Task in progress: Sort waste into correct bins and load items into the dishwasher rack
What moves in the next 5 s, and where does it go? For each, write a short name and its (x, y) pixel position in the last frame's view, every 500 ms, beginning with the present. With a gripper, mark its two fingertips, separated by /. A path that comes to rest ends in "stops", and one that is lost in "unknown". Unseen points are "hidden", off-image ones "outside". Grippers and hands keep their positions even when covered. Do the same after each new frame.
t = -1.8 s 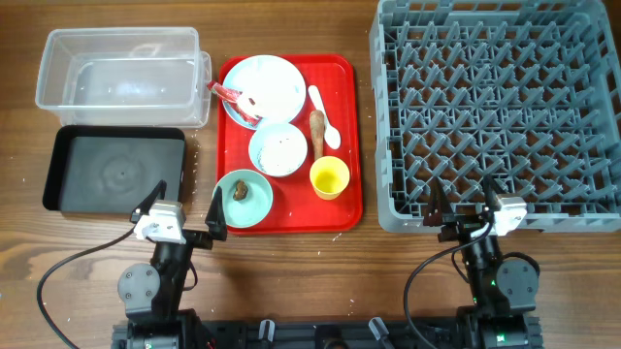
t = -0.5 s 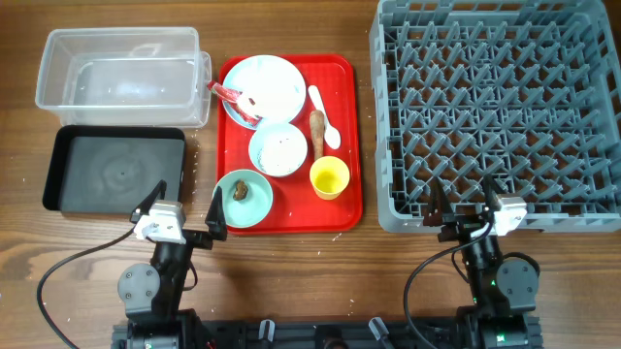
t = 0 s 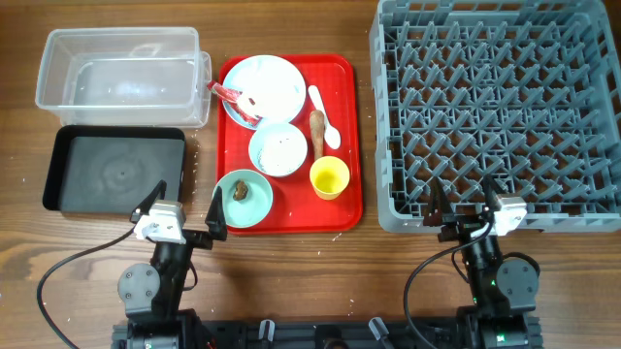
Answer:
red wrapper: (234, 102) (234, 102) (236, 103) (240, 104) (244, 96) (177, 87) (108, 85) stops
crumpled white napkin: (269, 94) (269, 94) (271, 95) (274, 96) (269, 91) (208, 87) (152, 89) (152, 89) (152, 89) hidden hidden
yellow cup: (329, 177) (329, 177) (329, 177) (329, 177) (329, 177) (329, 177) (329, 177) (329, 177) (328, 176) (320, 143) (309, 94)
robot's left gripper: (166, 182)/(218, 188) (165, 174)/(215, 181) (187, 61)/(238, 57) (239, 93)/(279, 80) (259, 98)/(259, 98) (137, 9)/(137, 9) (130, 50)/(168, 36) (274, 113)/(308, 116) (304, 179)/(326, 179) (322, 158)/(322, 158) (294, 103)/(294, 103)
robot's right gripper: (436, 179)/(485, 175) (445, 167)/(503, 157) (447, 88)/(509, 77) (427, 114)/(480, 107) (426, 120)/(479, 114) (426, 118)/(479, 112) (426, 117)/(479, 111) (427, 116)/(479, 110) (426, 112)/(479, 108) (390, 95)/(428, 84) (355, 113)/(344, 79)

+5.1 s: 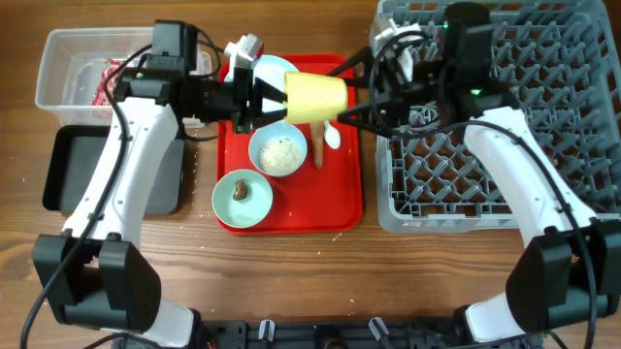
yellow cup: (315, 97) (327, 92) (428, 155) (452, 187) (448, 196) stops
light blue bowl: (278, 149) (278, 149) (278, 149) (278, 149) (278, 149) (278, 149) (278, 149) (270, 138) (172, 144) (99, 143) (88, 135)
white rice: (279, 155) (279, 155) (279, 155) (279, 155) (279, 155) (279, 155) (279, 155) (271, 145) (167, 154) (105, 175) (105, 180)
robot's left gripper: (299, 106)/(299, 106) (306, 109)/(307, 105) (263, 105)/(273, 100) (245, 115)/(261, 107) (240, 117)/(263, 107) (229, 129)/(254, 122) (289, 152)/(311, 164) (300, 160)/(300, 160) (176, 124)/(176, 124) (98, 129)/(98, 129) (62, 120)/(62, 120)
robot's right gripper: (341, 117)/(330, 80) (319, 114)/(312, 90) (412, 123)/(440, 130) (440, 182)/(474, 190) (429, 120)/(471, 127) (326, 109)/(357, 112) (405, 88)/(439, 97) stops

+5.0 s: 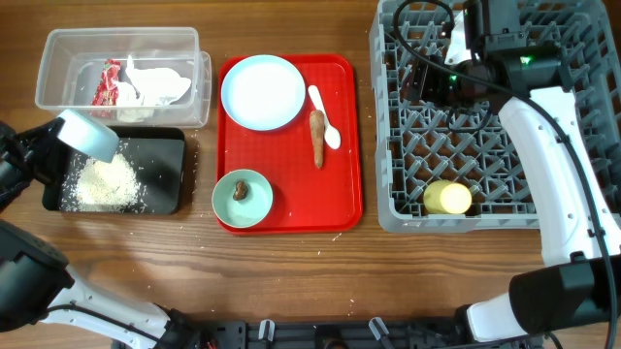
light blue bowl: (88, 135) (249, 116) (289, 154) (290, 159) (291, 163) (291, 163) (291, 163) (291, 163) (291, 163) (294, 160) (295, 159)
mint green bowl: (243, 199) (243, 199) (243, 199) (243, 199) (240, 197) (201, 163) (160, 154) (170, 152) (227, 178) (248, 199) (250, 201)
brown food scrap: (240, 190) (240, 190) hidden hidden hidden hidden hidden hidden (117, 204) stops
robot's left gripper: (62, 120)/(62, 120) (249, 112)/(249, 112) (308, 158)/(309, 158) (273, 176)/(299, 181) (270, 208)/(278, 209) (243, 157)/(243, 157) (135, 142)/(135, 142) (129, 135)/(129, 135) (251, 173)/(251, 173) (271, 201)/(293, 203) (196, 136)/(237, 118)
robot's right gripper: (405, 86)/(439, 94) (405, 85)/(439, 94) (405, 92)/(440, 101) (405, 97)/(440, 104) (404, 97)/(442, 104) (404, 97)/(442, 104) (403, 92)/(441, 99) (403, 92)/(441, 99) (403, 90)/(441, 97) (403, 89)/(441, 96) (327, 115)/(358, 116)

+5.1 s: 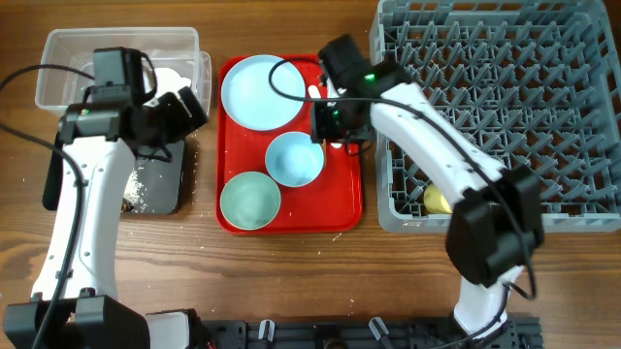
light blue bowl: (295, 159) (295, 159) (320, 101) hidden (411, 45) (409, 47) (406, 51) (403, 56) stops
mint green bowl: (250, 201) (250, 201) (250, 201) (250, 201) (250, 201) hidden hidden hidden (440, 79) (433, 96) (413, 126)
robot's left gripper: (167, 139)/(209, 113) (152, 141)/(192, 112) stops
robot's right gripper: (314, 134)/(338, 135) (318, 151)/(326, 151) (356, 102)/(356, 102) outside (438, 22)/(438, 22) (341, 68)/(381, 43) (265, 207)/(289, 206) (322, 168)/(323, 168) (463, 55)/(463, 55) (449, 80)/(450, 79) (397, 130)/(424, 94)

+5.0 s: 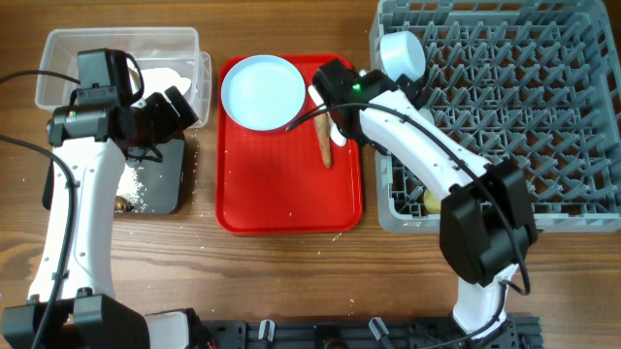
carrot: (323, 138) (323, 138) (323, 138) (323, 138) (287, 139) (197, 144) (160, 174) (155, 181) stops
light blue plate: (263, 92) (263, 92) (263, 92) (263, 92) (263, 92) (263, 92) (263, 92) (263, 92) (263, 92) (257, 104) (376, 3)
robot's left gripper: (152, 141)/(192, 112) (152, 141)/(192, 112) (159, 140)/(198, 111) (306, 142)/(345, 131) (325, 135)/(329, 134) (208, 136)/(213, 132) (150, 180)/(158, 168) (203, 121)/(231, 110) (196, 122)/(235, 107) (187, 126)/(233, 109) (187, 126)/(233, 109)
robot's right gripper: (397, 130)/(424, 94) (298, 105)/(337, 87) (386, 54)/(441, 56) (446, 67)/(505, 77) (446, 71)/(505, 79) (443, 66)/(502, 72) (405, 68)/(457, 72) (400, 59)/(450, 62) (280, 103)/(306, 106) (297, 108)/(297, 108) outside

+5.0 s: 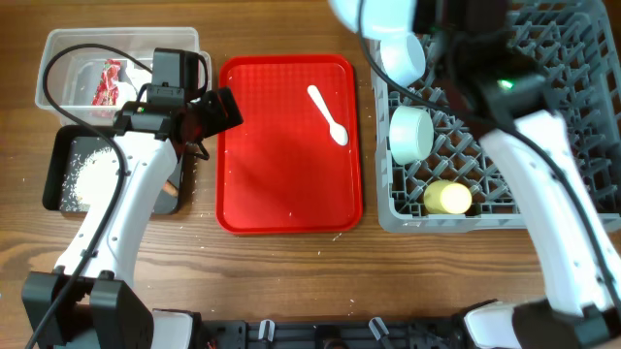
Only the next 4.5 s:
light blue plate: (376, 3) (474, 87) (465, 115) (470, 100) stops
white plastic spoon: (328, 116) (328, 116) (328, 116) (328, 116) (328, 116) (328, 116) (329, 133) (324, 142) (329, 142) (332, 140)
robot's right gripper: outside (505, 32)/(506, 32) (419, 54)/(474, 29) (299, 112)/(337, 84) (326, 127)/(346, 109) (327, 135)/(344, 122) (334, 137)/(336, 136) (334, 121)/(334, 121) (335, 160)/(352, 150) (343, 158)/(344, 158)

